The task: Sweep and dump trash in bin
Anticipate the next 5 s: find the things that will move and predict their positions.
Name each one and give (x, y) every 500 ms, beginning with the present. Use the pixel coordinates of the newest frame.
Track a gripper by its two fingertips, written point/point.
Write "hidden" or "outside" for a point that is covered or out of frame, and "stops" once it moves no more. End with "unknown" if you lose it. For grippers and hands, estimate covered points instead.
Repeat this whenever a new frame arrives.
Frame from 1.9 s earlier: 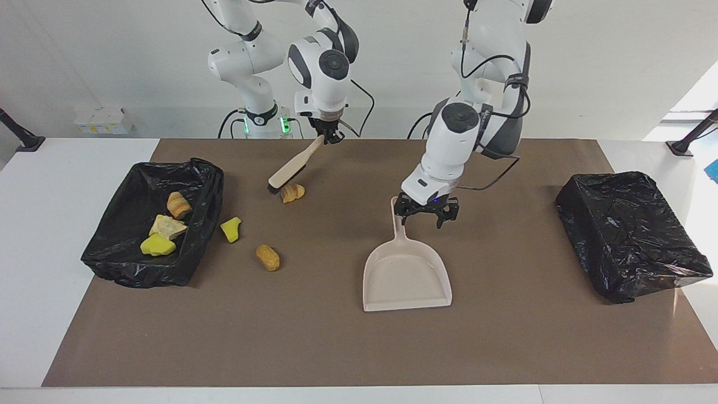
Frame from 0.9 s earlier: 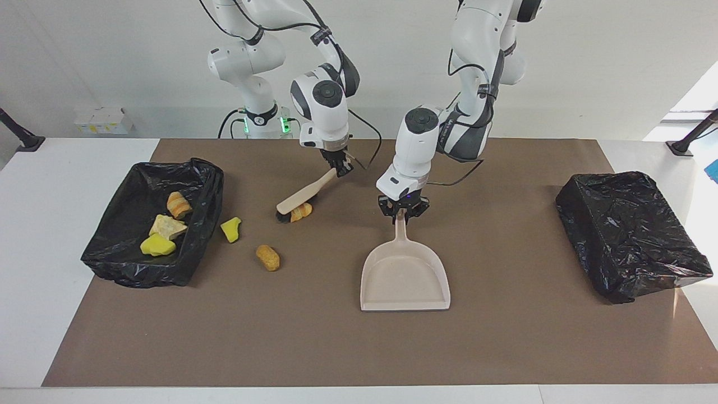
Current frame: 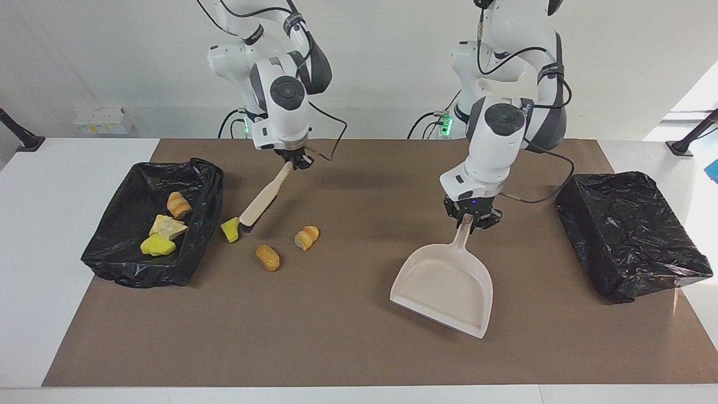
beige hand brush: (263, 200) (240, 208) (231, 215) (252, 218) (295, 210) (275, 209) (270, 211) (310, 214) (349, 207) (357, 199) (324, 212)
pale pink dustpan: (444, 285) (444, 257) (440, 244) (430, 240) (418, 239) (409, 239) (404, 238) (399, 236) (393, 236) stops
small croissant: (306, 237) (306, 237) (306, 237) (306, 237) (307, 237) (306, 237) (308, 238) (322, 244) (344, 251) stops
yellow sponge piece: (231, 229) (231, 229) (232, 229) (249, 229) (293, 223) (294, 222) (298, 223) (322, 225) (361, 221) (373, 213) (365, 215)
golden-brown bread roll: (267, 257) (267, 257) (267, 257) (272, 257) (302, 259) stops
robot's left gripper: (458, 228)/(469, 232) (489, 221)/(497, 229) (495, 215)/(500, 225) (482, 218)/(486, 227) (466, 216)/(470, 225) (457, 217)/(461, 226) (454, 217)/(458, 225) (445, 214)/(449, 223) (439, 215)/(442, 223) stops
robot's right gripper: (290, 164)/(296, 168) (253, 171)/(261, 174) (235, 178)/(243, 181) (257, 180)/(265, 182) (299, 174)/(307, 174) (278, 168)/(286, 170) (281, 172)/(288, 174) (325, 178)/(332, 180) (360, 169)/(368, 170) (369, 159)/(377, 159) (311, 178)/(320, 177)

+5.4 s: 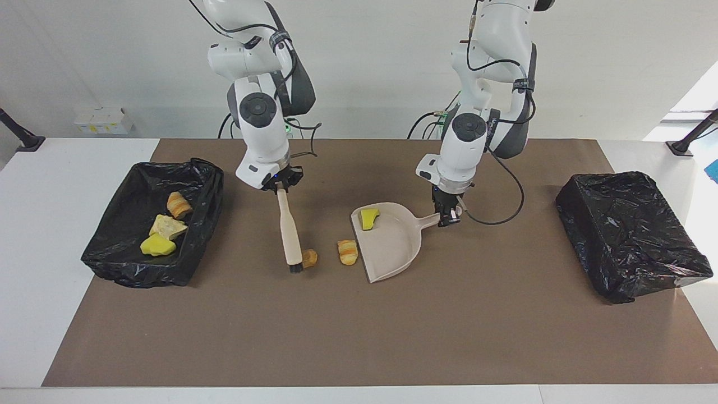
beige hand brush: (289, 231) (262, 249) (306, 245) (348, 231) (335, 217) (335, 195) (361, 167) (376, 158) (380, 162) stops
pale pink dustpan: (389, 238) (389, 238) (389, 238) (392, 238) (408, 241) (434, 241) (484, 234) (550, 223) (616, 206) (654, 206) (671, 209)
small croissant: (348, 252) (348, 252) (350, 252) (407, 238) (421, 242) (447, 242) (500, 237) (566, 227) (632, 209) (658, 210) (646, 223)
yellow sponge piece: (369, 218) (369, 218) (369, 218) (372, 218) (388, 219) (412, 216) (460, 209) (524, 199) (590, 184) (625, 186) (631, 199)
golden-brown bread roll: (302, 260) (304, 260) (328, 254) (389, 239) (400, 243) (429, 248) (493, 252) (561, 241) (625, 222) (647, 224) (634, 240)
robot's left gripper: (437, 218)/(441, 226) (437, 218)/(441, 227) (438, 218)/(441, 227) (438, 218)/(442, 227) (446, 221)/(450, 230) (479, 226)/(484, 235) (531, 217)/(537, 227) (599, 208)/(606, 217) (682, 183)/(691, 192) outside outside
robot's right gripper: (277, 192)/(286, 191) (247, 210)/(256, 208) (294, 205)/(303, 204) (341, 195)/(349, 194) (336, 188)/(345, 187) (323, 158)/(332, 157) (356, 126)/(364, 126) (368, 123)/(376, 122) (376, 128)/(384, 128) (371, 133)/(378, 132) (372, 134)/(381, 134)

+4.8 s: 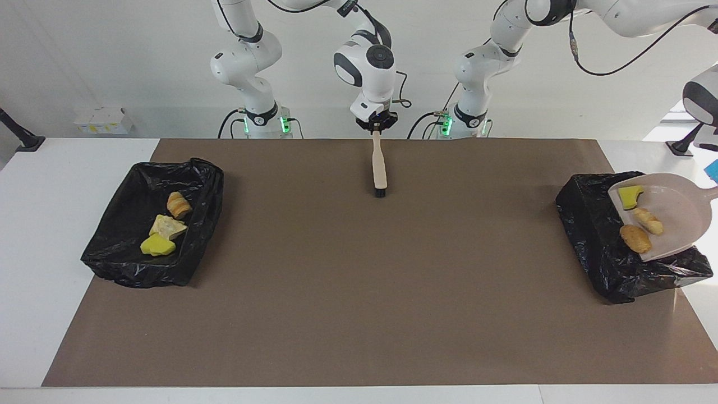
pale pink dustpan: (664, 213) (683, 202) (699, 192) (649, 219) (595, 252) (537, 280) (467, 284) (404, 282) (392, 283) stops
small croissant: (647, 220) (643, 229) (639, 237) hidden hidden (639, 237) stops
yellow sponge piece: (629, 196) (635, 203) (641, 210) hidden hidden (641, 210) stops
robot's left gripper: outside outside outside (717, 174)/outside (639, 205)/(651, 213) (555, 226)/(567, 230) (474, 225)/(485, 227) (386, 232)/(397, 232) (387, 231)/(417, 228) (440, 233)/(472, 230) (510, 216)/(546, 219)
robot's right gripper: (372, 133)/(379, 133) (369, 133)/(390, 133) (350, 129)/(378, 131) (303, 122)/(334, 126) (241, 125)/(279, 128) (198, 140)/(239, 143) (188, 141)/(230, 142) (175, 154)/(218, 153) (178, 154)/(221, 153) (178, 154)/(221, 153) (181, 147)/(223, 147)

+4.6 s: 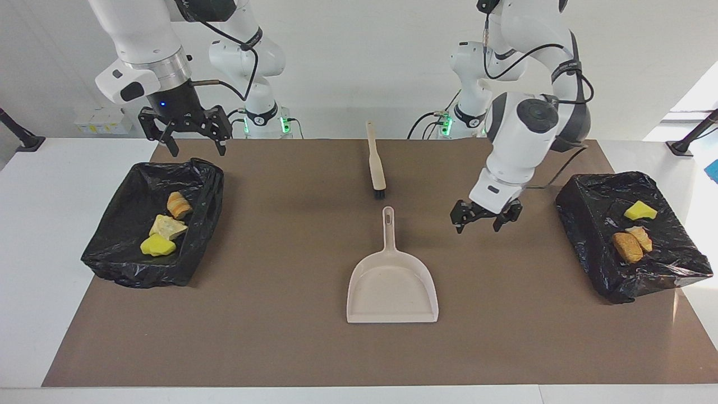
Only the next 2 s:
robot's left gripper: (457, 231)/(490, 229) (518, 210)/(555, 213) (537, 173)/(575, 177) (541, 157)/(578, 160) (542, 150)/(580, 153)
robot's right gripper: (178, 154)/(221, 153) (182, 145)/(224, 145) stops

